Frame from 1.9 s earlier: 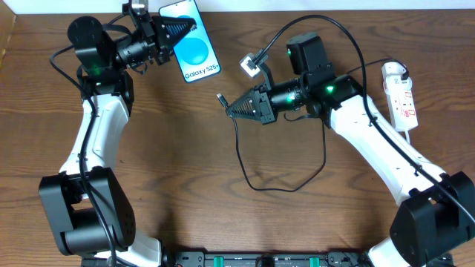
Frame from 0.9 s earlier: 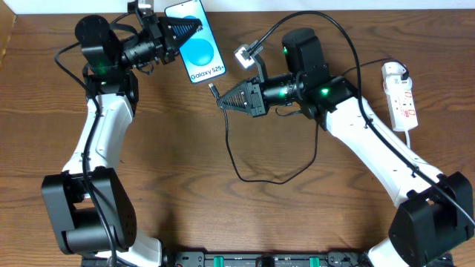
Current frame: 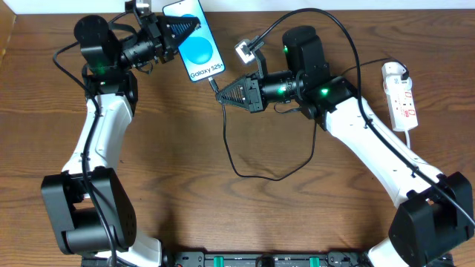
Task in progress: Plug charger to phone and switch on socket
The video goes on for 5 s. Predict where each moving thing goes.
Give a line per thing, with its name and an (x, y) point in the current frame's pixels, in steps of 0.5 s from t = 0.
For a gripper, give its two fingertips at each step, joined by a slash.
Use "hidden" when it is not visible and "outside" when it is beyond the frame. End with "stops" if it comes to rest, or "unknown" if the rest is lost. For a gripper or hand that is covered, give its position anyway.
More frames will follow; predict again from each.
blue-screen Galaxy phone: (194, 39) (194, 39) (198, 39) (202, 38) (203, 38) (220, 72) (225, 85) stops
black charging cable: (314, 137) (314, 137) (313, 137) (311, 137) (309, 137) (311, 148) (312, 152) stops
left gripper: (199, 20)/(197, 24) (200, 20)/(198, 24) (204, 20)/(202, 25) (210, 22)/(209, 26) (212, 24)/(211, 29) (229, 61)/(227, 65) (234, 75)/(231, 79) stops
right gripper: (216, 96)/(218, 99) (216, 96)/(218, 99) (215, 96)/(217, 99) (212, 94)/(215, 98) (212, 85)/(215, 89) (312, 86)/(315, 90) (405, 85)/(407, 89) (417, 91)/(419, 94) (413, 92)/(415, 95) (408, 93)/(410, 96) (406, 92)/(408, 95)

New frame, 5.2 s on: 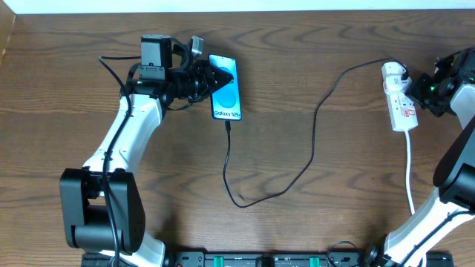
blue-screen Galaxy phone: (225, 88) (225, 88) (225, 89) (224, 98) (224, 112) (225, 119) stops
black charging cable: (312, 152) (312, 152) (312, 153) (314, 156) (321, 161) (324, 163) stops
left gripper: (233, 76)/(230, 80) (233, 76)/(230, 80) (233, 78)/(230, 82) (233, 89)/(230, 93) (232, 104)/(229, 107) (232, 110)/(229, 113) (234, 107)/(230, 110) (223, 99)/(220, 103) (212, 87)/(210, 92) (207, 74)/(205, 80) (201, 62)/(200, 67)
right gripper: (405, 91)/(407, 94) (403, 91)/(405, 94) (444, 80)/(446, 84) (435, 74)/(437, 78) (389, 72)/(392, 76) (369, 74)/(372, 79) (368, 75)/(370, 81) (370, 75)/(370, 84) (372, 77)/(373, 94) (375, 82)/(376, 106) (377, 87)/(380, 119)

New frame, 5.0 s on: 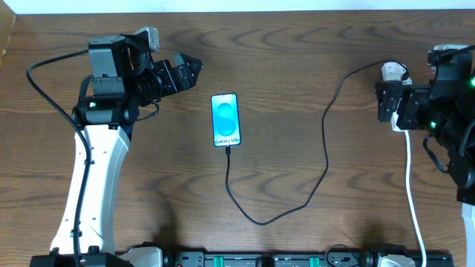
left gripper: (201, 62)/(200, 67) (201, 62)/(200, 67) (201, 62)/(200, 67) (201, 62)/(200, 67) (201, 62)/(200, 67) (201, 62)/(200, 67) (201, 62)/(200, 67) (201, 62)/(200, 67) (186, 67)/(187, 73) (158, 90)/(180, 97) (133, 121)/(181, 129)
right gripper: (377, 87)/(380, 119) (380, 87)/(382, 119) (374, 102)/(388, 126) (367, 121)/(396, 134) (359, 139)/(403, 142) (359, 144)/(405, 144) stops

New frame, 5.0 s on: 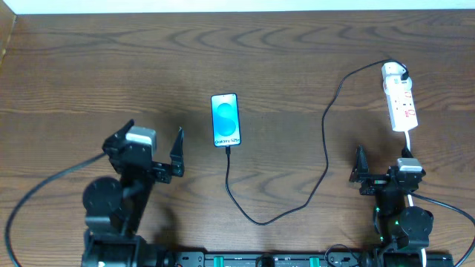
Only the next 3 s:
left gripper: (132, 120)/(181, 128) (140, 138)/(185, 144) (142, 145)/(186, 149) stops

